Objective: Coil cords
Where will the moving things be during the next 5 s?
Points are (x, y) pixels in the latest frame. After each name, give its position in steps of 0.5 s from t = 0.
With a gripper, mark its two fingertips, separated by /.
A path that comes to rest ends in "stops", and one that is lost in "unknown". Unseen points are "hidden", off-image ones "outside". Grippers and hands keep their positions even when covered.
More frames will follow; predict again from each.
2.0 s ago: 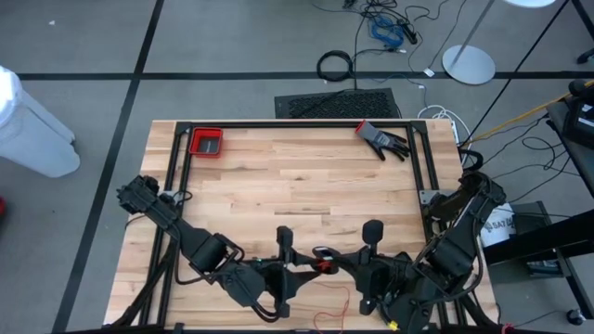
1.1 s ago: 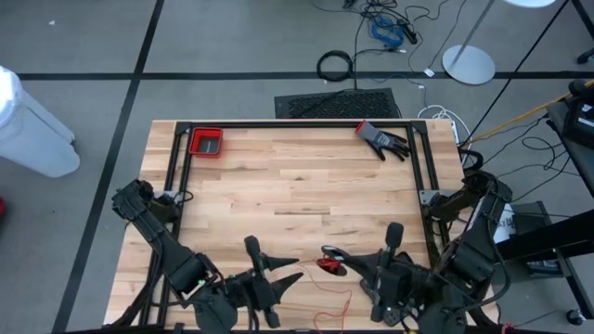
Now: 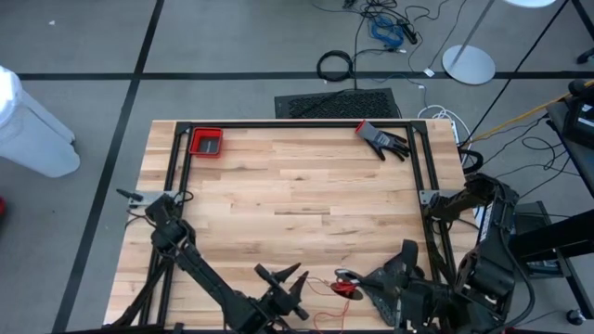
robot's left gripper: (301, 262)/(308, 270) (301, 262)/(308, 269) (302, 266)/(305, 270) (304, 267)/(304, 268) (301, 271)/(305, 276) (299, 275)/(303, 281) (300, 274)/(304, 281) (302, 277)/(303, 277) stops

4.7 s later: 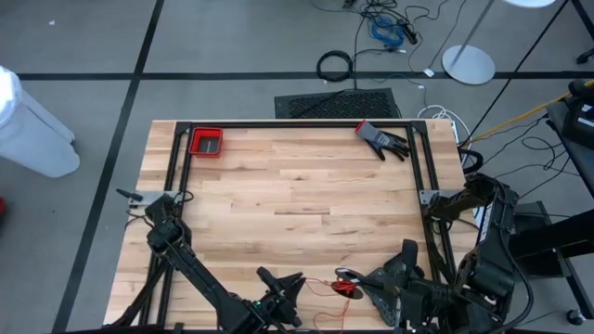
black spool of red wire: (347, 284) (347, 284) (347, 282) (343, 270) (326, 253) (316, 250) (315, 251) (315, 256) (320, 267) (330, 281) (343, 297)
thin red wire: (334, 300) (334, 300) (335, 297) (340, 289) (341, 283) (334, 280) (330, 284) (326, 292) (323, 297) (325, 303) (329, 309)
robot's left gripper: (303, 273)/(305, 278) (304, 275)/(304, 275) (308, 264)/(308, 264) (323, 252)/(323, 252) (343, 257)/(343, 257) (342, 265)/(342, 265) (327, 279)/(327, 279) (313, 286)/(313, 286) (304, 292)/(304, 292) (298, 292)/(298, 292) (303, 299)/(303, 299)
robot's right gripper: (359, 281)/(359, 281) (359, 281)/(359, 281) (359, 279)/(359, 279) (355, 267)/(355, 267) (338, 253)/(338, 253) (327, 248)/(327, 248) (325, 250)/(325, 250) (324, 255)/(324, 255) (329, 260)/(329, 260) (344, 285)/(344, 285) (352, 292)/(352, 292)

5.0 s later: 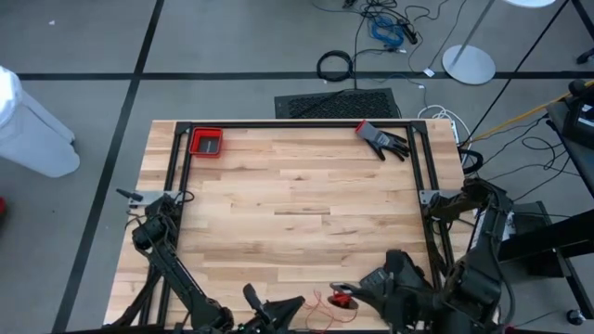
black spool of red wire: (343, 297) (339, 295) (346, 306) (347, 312) (346, 302) (331, 281) (316, 262) (312, 262) (309, 268) (308, 279) (316, 293)
thin red wire: (329, 309) (328, 307) (326, 308) (327, 310) (327, 305) (327, 291) (321, 283) (316, 290) (311, 295) (308, 300) (311, 304)
robot's left gripper: (303, 299)/(303, 299) (316, 302)/(316, 302) (313, 285)/(313, 285) (314, 288)/(314, 288) (317, 285)/(317, 285) (329, 268)/(329, 268) (335, 273)/(335, 273) (330, 284)/(330, 284) (314, 293)/(314, 293) (299, 290)/(299, 290) (296, 297)/(297, 298)
robot's right gripper: (352, 292)/(352, 292) (345, 286)/(345, 286) (355, 306)/(355, 306) (358, 312)/(358, 312) (358, 298)/(358, 298) (343, 278)/(343, 278) (329, 260)/(329, 260) (322, 257)/(322, 257) (312, 263)/(312, 263) (315, 273)/(315, 273) (325, 289)/(325, 289)

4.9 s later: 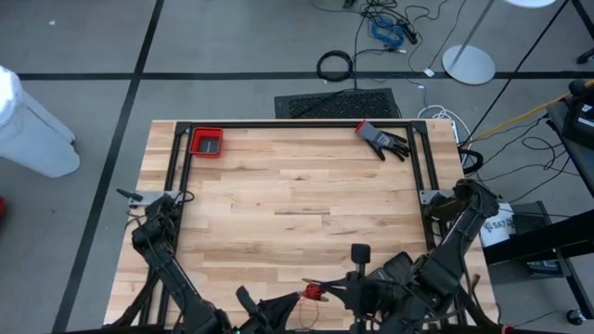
black spool of red wire: (314, 290) (324, 304) (327, 303) (331, 302) stops
robot's left gripper: (297, 295)/(298, 296) (295, 304)/(298, 308) (299, 310)/(302, 317) (298, 308)/(301, 315) (302, 306)/(304, 314) (308, 304)/(310, 312) (311, 300)/(313, 308) (311, 298)/(313, 306) (312, 299)/(314, 307) (314, 299)/(315, 304) (315, 295)/(315, 295)
robot's right gripper: (322, 286)/(322, 286) (331, 300)/(331, 300) (334, 298)/(334, 298) (342, 296)/(342, 296) stops

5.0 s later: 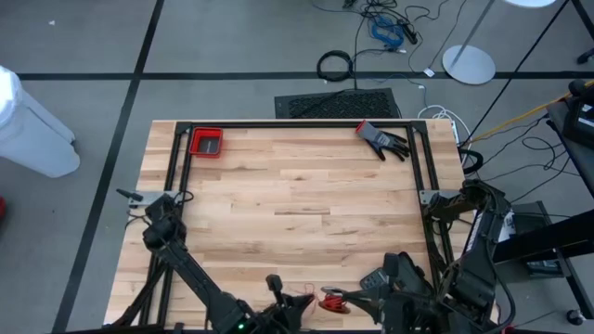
black spool of red wire: (334, 301) (332, 281) (326, 276) (319, 273) (313, 271) (315, 276) (316, 279) (315, 276) (314, 272) (314, 272) (320, 281)
thin red wire: (320, 300) (326, 280) (323, 274) (318, 273) (313, 271) (315, 273) (316, 276) (314, 278) (312, 280) (312, 281) (315, 289)
robot's left gripper: (315, 295)/(315, 295) (329, 267)/(329, 267) (341, 278)/(341, 278) (337, 270)/(337, 270) (330, 269)/(330, 269) (329, 265)/(329, 265) (326, 270)/(326, 270) (326, 271)/(326, 271) (332, 279)/(332, 279) (333, 284)/(333, 284) (326, 286)/(326, 286)
robot's right gripper: (344, 295)/(344, 295) (344, 277)/(344, 277) (328, 257)/(328, 257) (321, 260)/(321, 260) (323, 267)/(323, 267) (322, 268)/(322, 268) (329, 279)/(329, 279) (326, 278)/(326, 278) (323, 268)/(323, 268) (323, 267)/(323, 267) (329, 275)/(329, 275)

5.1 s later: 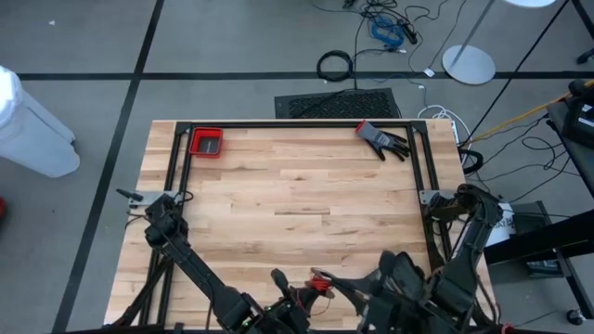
black spool of red wire: (321, 283) (338, 295) (349, 302) (349, 302) (349, 302) (349, 302) (349, 302) (349, 302) (349, 302) (349, 302) (348, 309)
thin red wire: (316, 291) (321, 289) (324, 288) (324, 292) (325, 293) stops
robot's left gripper: (324, 285)/(324, 285) (319, 282)/(319, 282) (307, 273)/(309, 276) (306, 287)/(309, 298) (321, 296)/(325, 309) (331, 288)/(334, 301) (326, 290)/(329, 303) (326, 289)/(329, 299) (325, 290)/(326, 294) (323, 286)/(323, 286) (318, 277)/(318, 277)
robot's right gripper: (331, 279)/(332, 279) (354, 292)/(354, 292) (364, 299)/(364, 299) (363, 300)/(363, 300) stops

